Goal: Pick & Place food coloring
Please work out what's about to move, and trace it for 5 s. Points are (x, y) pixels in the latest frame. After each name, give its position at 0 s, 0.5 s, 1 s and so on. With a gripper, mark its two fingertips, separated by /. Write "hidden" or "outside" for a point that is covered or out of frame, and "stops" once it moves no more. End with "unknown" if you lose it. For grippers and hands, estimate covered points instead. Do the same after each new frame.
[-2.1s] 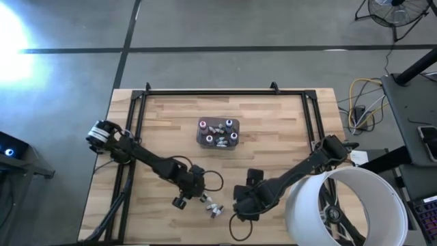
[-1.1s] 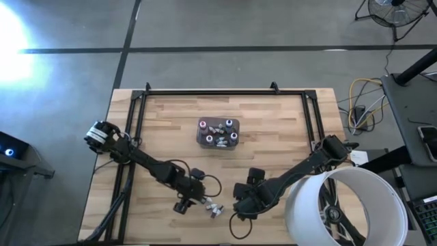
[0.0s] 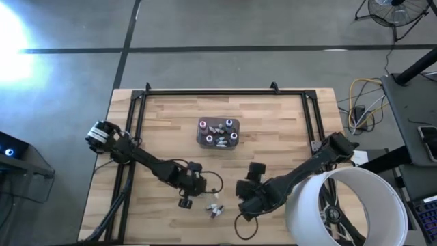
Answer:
robot's left gripper: (199, 191)/(199, 191) (217, 136)/(217, 136) (211, 117)/(214, 125) (189, 159)/(190, 168) (186, 174)/(185, 183) (181, 173)/(181, 181) (181, 173)/(180, 181) (180, 177)/(181, 185) (182, 175)/(182, 183) stops
robot's right gripper: (245, 188)/(246, 180) (249, 175)/(251, 168) (249, 169)/(251, 162) (228, 184)/(230, 178) (216, 190)/(221, 187) (214, 195)/(220, 192) (217, 194)/(222, 190) (212, 191)/(218, 185) (207, 189)/(215, 183) (213, 187)/(220, 182) (218, 184)/(220, 182)

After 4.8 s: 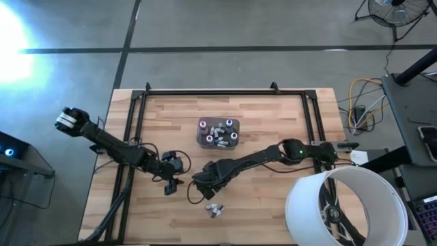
robot's left gripper: (184, 174)/(185, 182) (184, 174)/(185, 182) (185, 173)/(187, 181) (188, 174)/(190, 181) (202, 180)/(204, 188) (211, 188)/(214, 196) (211, 198)/(213, 207) (210, 196)/(211, 204) (211, 198)/(208, 207) (214, 202)/(210, 211) (214, 203)/(212, 208)
robot's right gripper: (218, 184)/(221, 182) (218, 168)/(220, 166) (220, 133)/(224, 131) (225, 147)/(231, 136) (243, 181)/(248, 171) (254, 184)/(260, 174) (255, 183)/(261, 174) (255, 184)/(260, 175) (249, 189)/(255, 181) (250, 187)/(256, 179) (252, 187)/(258, 178)

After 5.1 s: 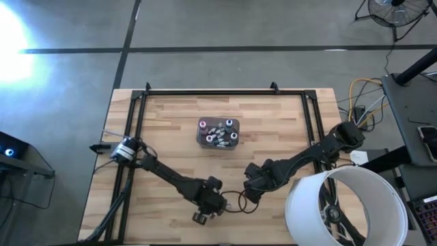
robot's left gripper: (215, 202)/(213, 206) (214, 187)/(214, 189) (220, 151)/(220, 153) (219, 121)/(219, 123) (220, 120)/(220, 127) (214, 153)/(212, 161) (209, 167)/(209, 175) (206, 175)/(206, 184) (205, 174)/(207, 183) (199, 173)/(201, 181) (185, 162)/(187, 170)
robot's right gripper: (252, 187)/(258, 178) (250, 181)/(256, 173) (249, 171)/(255, 164) (248, 169)/(255, 163) (245, 172)/(252, 165) (231, 188)/(233, 179) (227, 212)/(226, 202) (223, 210)/(223, 200) (229, 208)/(231, 201) (230, 203)/(230, 199) (224, 164)/(226, 162)

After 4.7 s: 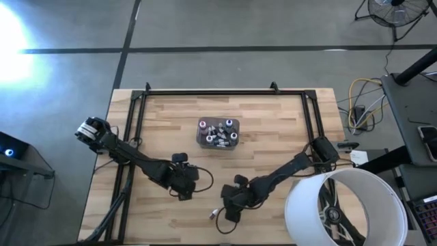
robot's left gripper: (194, 172)/(195, 181) (182, 154)/(184, 162) (182, 144)/(183, 152) (194, 171)/(196, 178) (208, 196)/(212, 204) (212, 207)/(217, 214) (210, 206)/(214, 213) (206, 207)/(208, 212) (205, 208)/(206, 211) (206, 207)/(207, 208) (219, 177)/(220, 178)
robot's right gripper: (227, 197)/(228, 195) (225, 140)/(227, 138) (221, 129)/(227, 123) (234, 168)/(240, 160) (249, 182)/(256, 176) (255, 188)/(262, 181) (257, 189)/(264, 182) (256, 187)/(264, 180) stops

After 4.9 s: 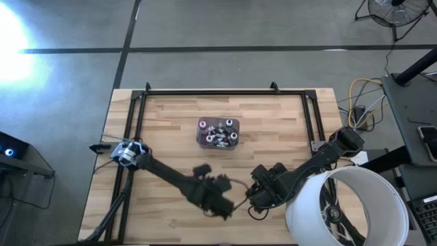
robot's left gripper: (214, 189)/(215, 190) (229, 128)/(229, 129) (220, 123)/(220, 124) (215, 122)/(217, 127) (199, 131)/(200, 138) (179, 148)/(176, 155) (171, 149)/(168, 156) (161, 141)/(158, 149) (162, 142)/(158, 149) (174, 151)/(172, 158) (174, 142)/(173, 149)
robot's right gripper: (257, 184)/(264, 178) (260, 181)/(267, 175) (258, 177)/(265, 170) (251, 175)/(258, 168) (247, 161)/(253, 153) (259, 149)/(262, 141) (270, 142)/(270, 135) (274, 140)/(275, 133) (275, 136)/(277, 128) (276, 131)/(279, 124) (277, 129)/(281, 123)

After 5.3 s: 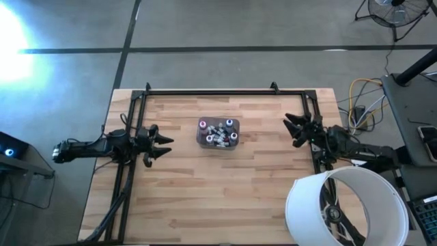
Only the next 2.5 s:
robot's right gripper: (283, 120)/(285, 115) (282, 121)/(284, 115) (281, 146)/(279, 136) (282, 160)/(278, 150) stops

